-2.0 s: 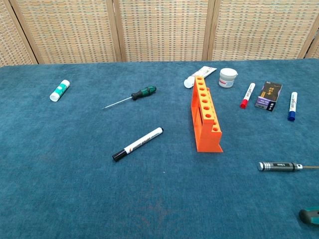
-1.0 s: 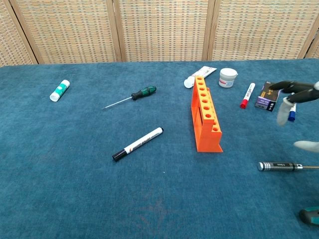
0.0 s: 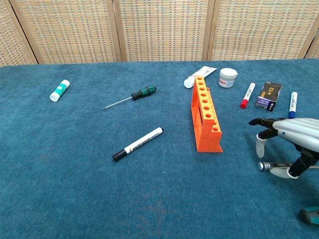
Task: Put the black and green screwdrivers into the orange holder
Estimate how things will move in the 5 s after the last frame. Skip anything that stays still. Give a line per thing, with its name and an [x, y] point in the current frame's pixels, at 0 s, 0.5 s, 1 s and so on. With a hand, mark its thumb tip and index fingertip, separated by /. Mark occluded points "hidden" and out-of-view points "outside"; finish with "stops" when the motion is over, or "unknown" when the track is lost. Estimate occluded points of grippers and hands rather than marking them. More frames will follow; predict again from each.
black screwdriver with silver cap: [288, 167] [288, 167] [286, 162] [274, 122] [270, 39] [227, 44] [212, 57] [209, 66] [207, 73] [208, 84] [208, 100]
five-fingered robot hand: [271, 171]/[261, 157] [272, 173]/[266, 162] [269, 170]/[264, 160] [267, 121]/[264, 110] [274, 15]/[270, 2] [228, 12]/[227, 2] [209, 34]/[213, 18] [205, 44]/[208, 28] [202, 51]/[205, 35] [204, 63]/[206, 48] [205, 82]/[206, 67]

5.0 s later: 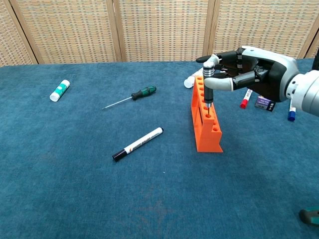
black screwdriver with silver cap: [208, 100] [210, 107] [211, 111] [210, 111] [209, 111] [208, 109] [208, 109] [208, 109] [208, 109] [209, 109] [211, 110]
five-fingered robot hand: [205, 82]/[206, 67] [208, 91]/[210, 76] [209, 96]/[211, 80] [207, 96]/[209, 81] [207, 95]/[203, 79] [211, 90]/[196, 75] [217, 75]/[199, 61] [225, 59]/[200, 50] [224, 64]/[194, 71] [225, 70]/[199, 84] [235, 73]/[211, 90]

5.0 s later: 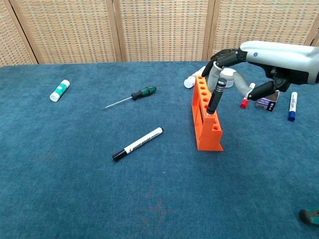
five-fingered robot hand: [235, 73]/[211, 90] [239, 56]/[211, 74] [256, 50]/[226, 67] [250, 61]/[221, 78] [242, 65]/[214, 82] [240, 66]/[215, 73] [254, 79]/[231, 49] [318, 143]/[289, 99] [318, 203]/[315, 166] [318, 223]/[318, 187] [318, 230]/[317, 197]

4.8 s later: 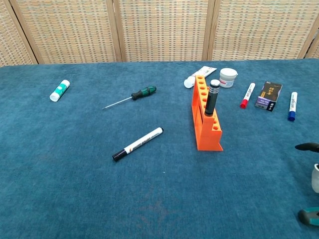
large green and black screwdriver: [312, 217] [314, 220] [315, 223] [314, 223] [314, 182] [304, 100] [268, 37] [227, 12] [207, 23] [201, 34] [198, 37]
five-fingered robot hand: [318, 228]/[317, 193] [318, 232]/[317, 203] [318, 235]/[318, 212] [318, 234]/[317, 214] [318, 194]/[308, 170] [304, 97]/[303, 76] [267, 19]/[272, 11] [222, 1]/[228, 0] [202, 8]/[208, 0] [195, 18]/[203, 3] [193, 22]/[202, 6]

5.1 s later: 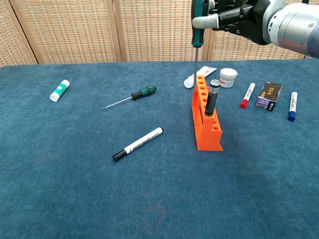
large green and black screwdriver: [198, 38] [200, 42] [202, 44] [207, 40] [209, 45] [208, 58] [206, 72] [205, 79] [204, 87] [203, 92] [200, 91]
five-fingered robot hand: [193, 22]/[201, 6] [195, 27]/[204, 10] [198, 29]/[206, 11] [203, 24]/[211, 8] [206, 30]/[214, 13] [204, 44]/[213, 26] [202, 60]/[210, 41] [202, 68]/[210, 48] [203, 77]/[210, 57] [203, 84]/[210, 64] [202, 86]/[203, 62]

